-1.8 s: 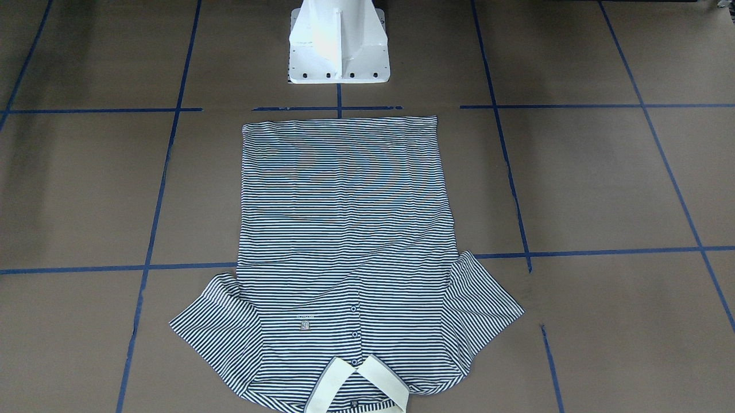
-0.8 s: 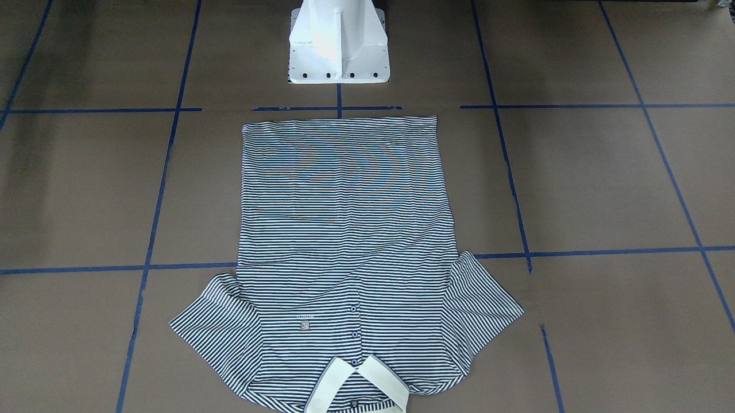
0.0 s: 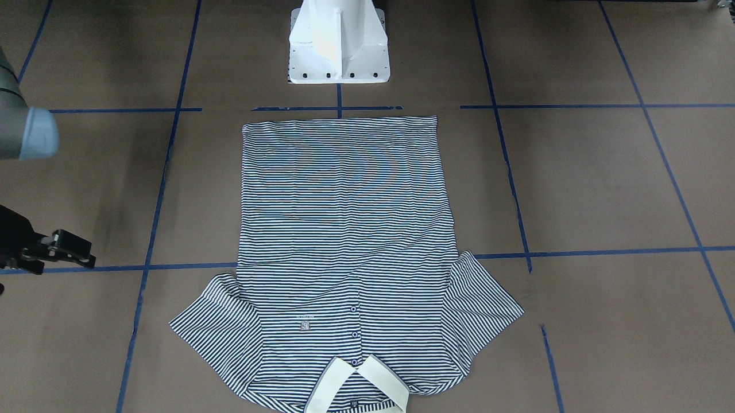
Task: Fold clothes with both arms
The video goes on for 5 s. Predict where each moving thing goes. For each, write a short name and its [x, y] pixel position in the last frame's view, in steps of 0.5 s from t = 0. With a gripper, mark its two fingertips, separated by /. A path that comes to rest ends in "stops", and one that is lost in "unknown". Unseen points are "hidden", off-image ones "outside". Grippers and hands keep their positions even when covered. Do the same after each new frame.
robot's left gripper: outside outside outside outside outside outside outside outside outside outside/[731, 154] [661, 214]/[619, 199]
robot's right gripper: [90, 262]/[42, 268] [157, 314]/[116, 312] [183, 324]/[145, 323] [187, 323]/[160, 322] [182, 326]/[166, 325] [201, 324]/[201, 324] [262, 311]/[261, 311] [276, 332]/[276, 332] [271, 342]/[271, 342] [284, 347]/[260, 343] [254, 309]/[208, 303]

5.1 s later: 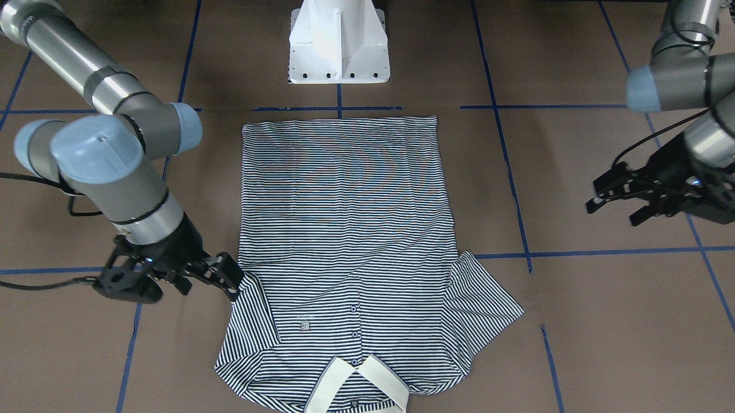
robot's left gripper: [638, 223]/[596, 209] [548, 276]/[512, 276] [533, 309]/[504, 311] [527, 310]/[503, 312] [529, 311]/[506, 313] [529, 313]/[507, 315] [526, 317]/[514, 318] [513, 322]/[513, 322] [497, 321]/[497, 321] [428, 319]/[428, 319] [416, 332]/[416, 332]
robot's right gripper: [239, 299]/[195, 294] [142, 257]/[98, 256] [111, 255]/[67, 253] [112, 254]/[69, 253] [112, 256]/[67, 255] stops

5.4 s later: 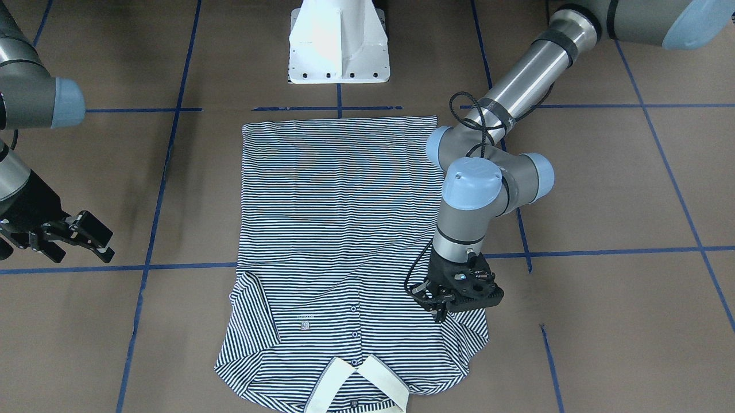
robot's left gripper: [438, 322]/[435, 323] [460, 311]/[447, 313] [458, 312]/[444, 315] [451, 316]/[449, 317] [446, 317]/[445, 317] [429, 315]/[428, 315] [423, 324]/[423, 324] [425, 302]/[405, 304] [438, 234]/[419, 232] [447, 214]/[428, 212] [451, 215]/[431, 212]
robot's right gripper: [110, 259]/[65, 259] [111, 259]/[65, 259] [110, 258]/[65, 259] [110, 258]/[64, 258] [109, 258]/[64, 258] [109, 257]/[63, 257] [109, 256]/[64, 256] [140, 237]/[99, 234] [239, 171]/[207, 163] [267, 127]/[241, 117] [263, 125]/[242, 115]

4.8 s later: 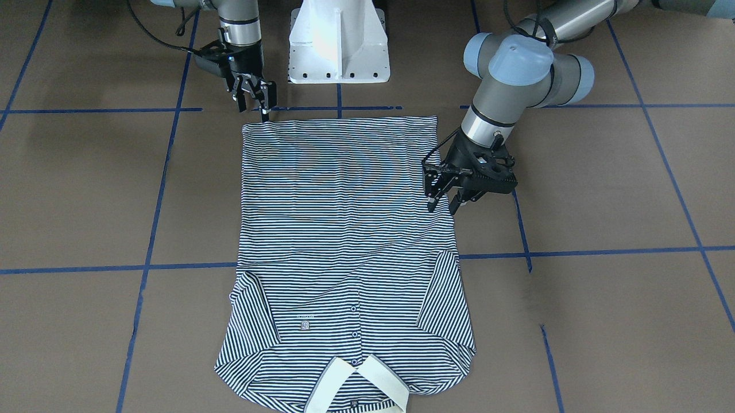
striped polo shirt: [347, 267] [347, 267] [347, 267] [347, 267] [347, 267] [347, 267] [347, 267] [347, 267] [347, 267] [344, 253] [343, 242]
robot's left gripper: [449, 215]/[429, 212] [452, 215]/[432, 212] [452, 215]/[432, 213] [454, 215]/[434, 213] [457, 208]/[437, 206] [446, 145]/[428, 145] [440, 120]/[423, 121] [440, 119]/[426, 120] [432, 118]/[431, 118] [428, 90]/[427, 90] [426, 57]/[425, 57]
robot's right gripper: [265, 122]/[244, 112] [260, 128]/[240, 118] [255, 135]/[238, 126] [251, 132]/[249, 131] [252, 127]/[252, 127] [250, 123]/[249, 123] [250, 123]/[250, 123] [250, 122]/[250, 122] [251, 122]/[251, 122] [244, 106]/[243, 105] [230, 70]/[230, 70]

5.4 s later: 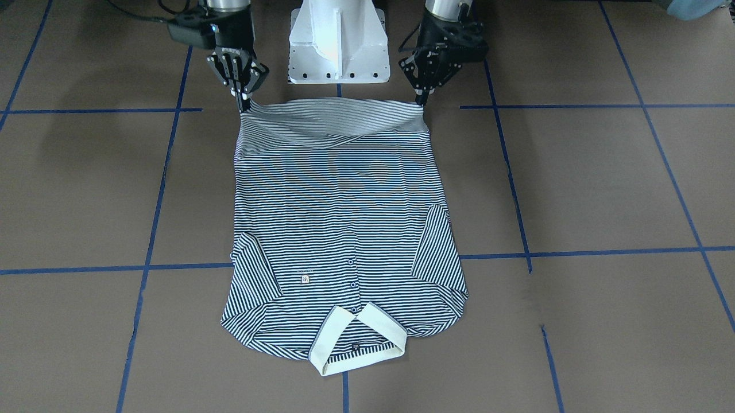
striped polo shirt: [342, 234] [344, 249] [345, 264] [346, 272] [346, 274] [346, 274] [346, 274] [346, 274] [346, 274] [345, 272] [341, 261]
robot's left gripper: [420, 105]/[419, 105] [448, 188]/[447, 188] [461, 246]/[461, 246] [468, 283]/[468, 284] [471, 293]/[471, 293] [469, 296]/[466, 296] [469, 289]/[459, 289] [470, 285]/[460, 286] [469, 285]/[459, 285] [469, 285]/[458, 286] [463, 284]/[452, 285]
robot's right gripper: [245, 109]/[244, 109] [232, 202]/[232, 202] [221, 275]/[220, 275] [226, 312]/[226, 312] [227, 320]/[226, 320] [235, 325]/[227, 322] [235, 289]/[219, 282] [239, 234]/[220, 225] [246, 227]/[225, 216] [246, 219]/[228, 210] [235, 205]/[235, 205]

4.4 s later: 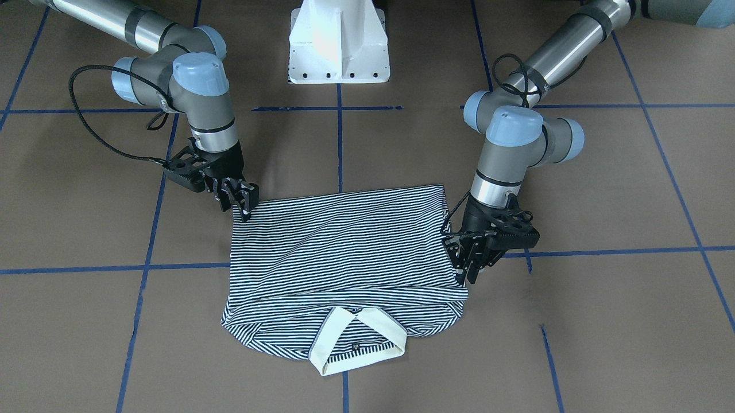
striped polo shirt: [346, 274] [342, 263] [337, 250] [321, 205] [304, 160] stops
robot's left gripper: [469, 285]/[459, 286] [464, 285]/[454, 285] [459, 283]/[449, 283] [441, 267]/[430, 266] [435, 231]/[425, 229] [435, 172]/[423, 171] [426, 155]/[413, 156] [425, 153]/[412, 155] [424, 153]/[411, 154] [421, 157]/[410, 158] [422, 161]/[413, 162]
robot's right gripper: [247, 220]/[228, 210] [235, 212]/[234, 211] [243, 165]/[243, 165] [255, 70]/[255, 70] [265, 43]/[249, 39] [254, 90]/[219, 81] [206, 148]/[164, 137] [202, 156]/[159, 144] stops

